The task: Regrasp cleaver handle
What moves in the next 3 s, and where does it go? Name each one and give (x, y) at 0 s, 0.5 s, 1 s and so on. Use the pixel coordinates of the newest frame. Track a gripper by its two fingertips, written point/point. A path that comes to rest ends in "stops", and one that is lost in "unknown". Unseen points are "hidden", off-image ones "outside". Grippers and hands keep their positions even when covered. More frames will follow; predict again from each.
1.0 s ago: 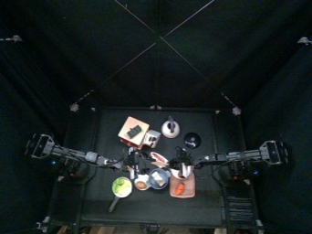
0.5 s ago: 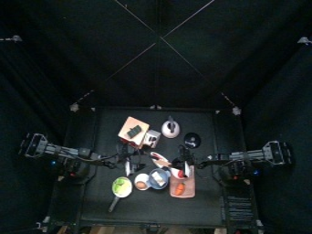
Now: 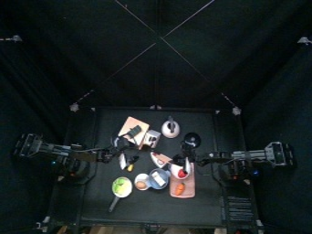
toy cleaver with dark handle: (162, 157) (162, 157) (163, 160) (163, 166) (164, 169) stops
robot's left gripper: (139, 149)/(142, 160) (144, 145)/(143, 159) (144, 147)/(143, 159) (150, 155)/(149, 168) (155, 161)/(153, 174) (156, 162)/(154, 172) (157, 165)/(156, 170)
robot's right gripper: (171, 162)/(171, 161) (171, 161)/(171, 160) (172, 166)/(172, 165) (173, 173)/(173, 172) (174, 174)/(174, 173) stops

